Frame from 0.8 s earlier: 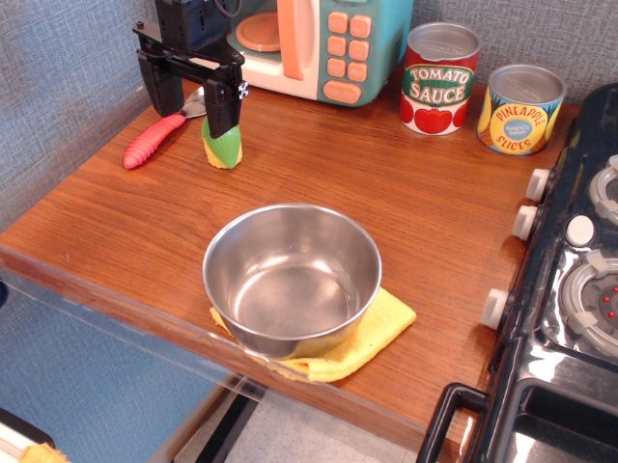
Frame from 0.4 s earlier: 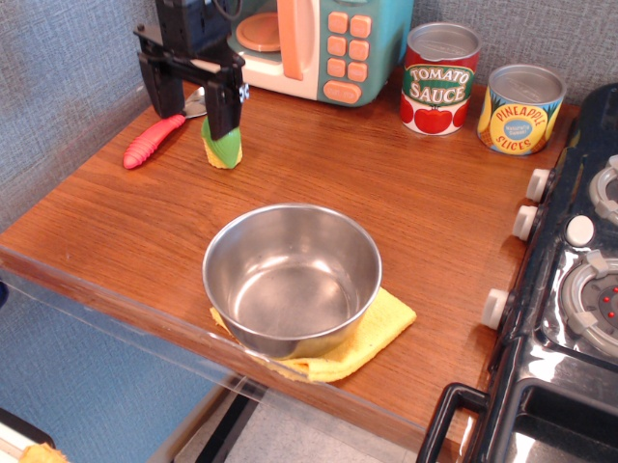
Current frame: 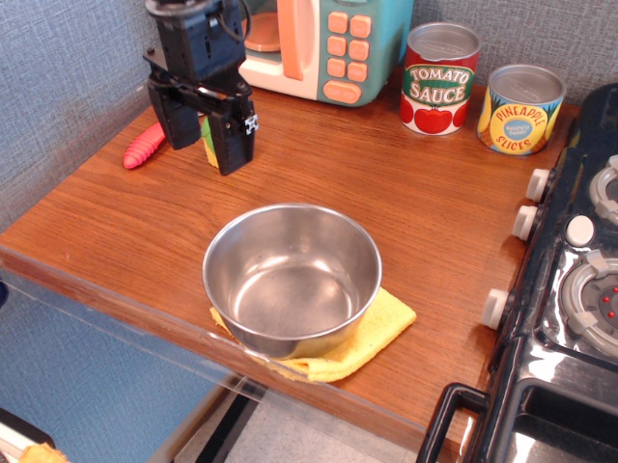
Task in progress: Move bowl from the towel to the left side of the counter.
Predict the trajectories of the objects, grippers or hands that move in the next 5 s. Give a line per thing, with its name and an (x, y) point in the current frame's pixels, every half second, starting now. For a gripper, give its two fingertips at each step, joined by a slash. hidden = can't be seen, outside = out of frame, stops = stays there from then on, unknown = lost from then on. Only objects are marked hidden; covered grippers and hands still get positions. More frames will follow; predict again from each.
steel bowl: (292, 281) (292, 281) (292, 281) (306, 281) (310, 262) (277, 203) (165, 168) (120, 176) (125, 190) (127, 195) (127, 195)
black robot gripper: (184, 145)/(234, 171) (197, 197)/(252, 231) (210, 250)/(269, 290) (222, 262)/(254, 284) (226, 248)/(241, 258) (193, 190)/(208, 198) (87, 166)/(101, 171) (45, 175)/(62, 181) (49, 187)/(76, 193) (47, 159)/(102, 172) (88, 115)/(148, 141)

